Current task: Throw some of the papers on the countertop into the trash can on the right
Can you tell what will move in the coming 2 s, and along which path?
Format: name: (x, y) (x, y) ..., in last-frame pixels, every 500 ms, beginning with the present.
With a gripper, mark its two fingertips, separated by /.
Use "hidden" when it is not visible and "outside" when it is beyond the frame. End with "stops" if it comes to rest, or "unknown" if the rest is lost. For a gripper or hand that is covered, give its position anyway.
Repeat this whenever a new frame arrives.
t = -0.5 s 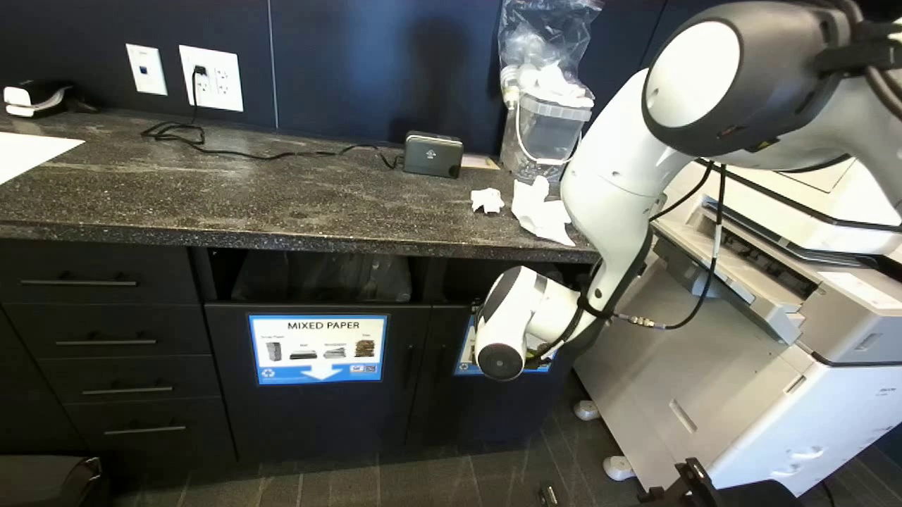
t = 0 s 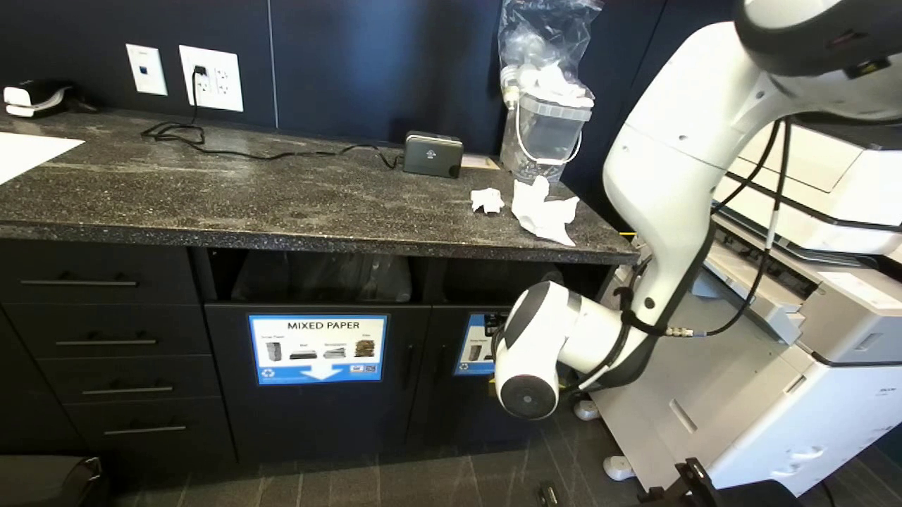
gripper: (542, 317)/(502, 314) (571, 309)/(527, 306) (594, 291)/(546, 285) (664, 338)/(611, 330) (668, 344)/(614, 337)

